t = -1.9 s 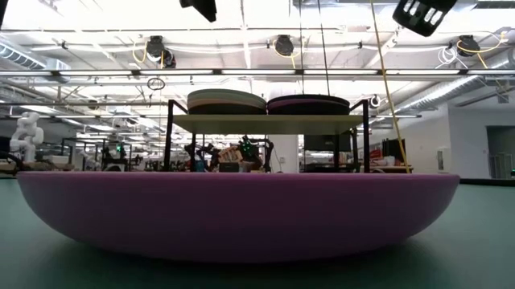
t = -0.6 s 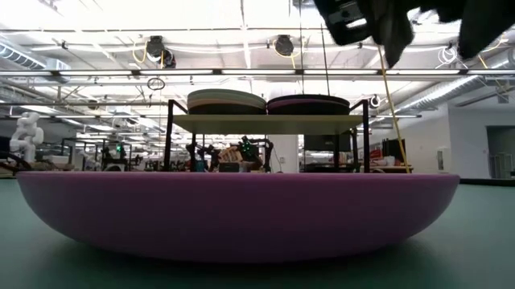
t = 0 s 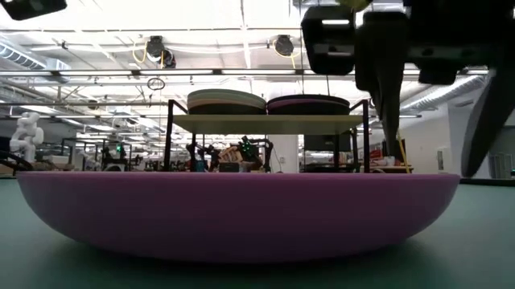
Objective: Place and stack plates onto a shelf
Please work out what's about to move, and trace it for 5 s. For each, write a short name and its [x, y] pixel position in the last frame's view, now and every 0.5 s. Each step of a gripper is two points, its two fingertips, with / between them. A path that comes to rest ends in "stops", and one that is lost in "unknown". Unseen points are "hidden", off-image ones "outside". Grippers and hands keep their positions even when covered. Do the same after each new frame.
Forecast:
purple plate: [238, 214] [238, 214] [241, 190] [248, 151] [262, 90] [275, 28] [285, 2] [294, 0] [299, 15] [302, 39] [303, 70]
robot's left gripper: outside outside outside outside [60, 1]/outside [64, 3]/outside [88, 15]/outside [119, 32]/[119, 19] [143, 47]/[145, 36] [156, 55]/[158, 46] [163, 60]/[165, 53]
robot's right gripper: [464, 121]/[395, 115] [424, 163]/[385, 152] [408, 156]/[406, 156] [371, 79]/[370, 78] outside outside outside outside outside [312, 39]/[312, 39] [310, 71]/[310, 71]

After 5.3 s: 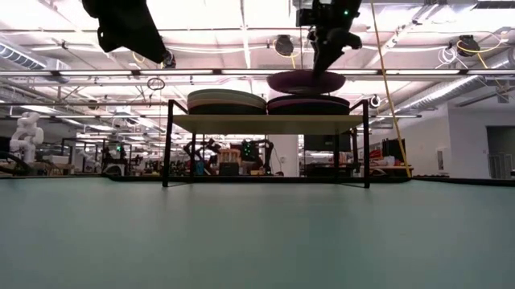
purple plate: [306, 82] [309, 87] [307, 88] [308, 94] [308, 99] stops
robot's left gripper: [163, 60]/[165, 53] [163, 60]/[164, 53] [165, 60]/[166, 54] [165, 60]/[167, 54] [166, 60]/[167, 54] [166, 61]/[168, 54] [170, 64]/[172, 58] [171, 64]/[172, 58] [173, 66]/[175, 61] [176, 68]/[178, 64] outside
robot's right gripper: [315, 79]/[315, 79] [319, 83]/[319, 83] [318, 82]/[318, 82] [323, 93]/[323, 93] [317, 91]/[315, 91] [320, 78]/[318, 78] [327, 94]/[326, 94] [323, 80]/[323, 80] [328, 92]/[328, 92] [332, 70]/[332, 70] [339, 24]/[339, 24]

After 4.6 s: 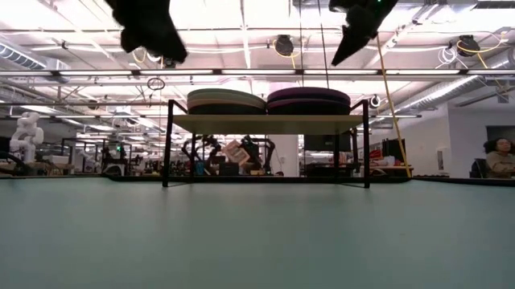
robot's left gripper: [182, 64]/[185, 59] outside outside outside [151, 10]/[151, 10] [132, 33]/[132, 33] [131, 41]/[131, 41] [129, 61]/[129, 61] [136, 67]/[136, 67] [140, 70]/[140, 70] [133, 64]/[133, 64]
robot's right gripper: [334, 64]/[334, 64] [340, 14]/[340, 14] outside [355, 7]/[355, 7] [350, 50]/[350, 50] [356, 78]/[356, 78] [357, 83]/[357, 83] [366, 98]/[366, 98] [371, 114]/[371, 114] [377, 122]/[377, 122] [375, 83]/[375, 83]

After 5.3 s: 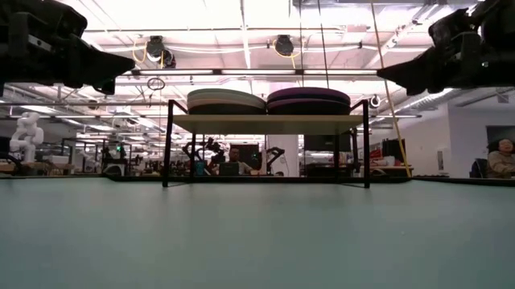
robot's left gripper: [133, 60]/[133, 60] [127, 61]/[127, 61] [125, 54]/[125, 54] [124, 68]/[124, 68] [122, 58]/[122, 58] [114, 57]/[114, 57] [120, 66]/[120, 66] stops
robot's right gripper: [379, 80]/[379, 80] [388, 81]/[388, 81] [404, 58]/[404, 58] [401, 75]/[401, 75] [404, 76]/[404, 76] [404, 69]/[404, 69] stops

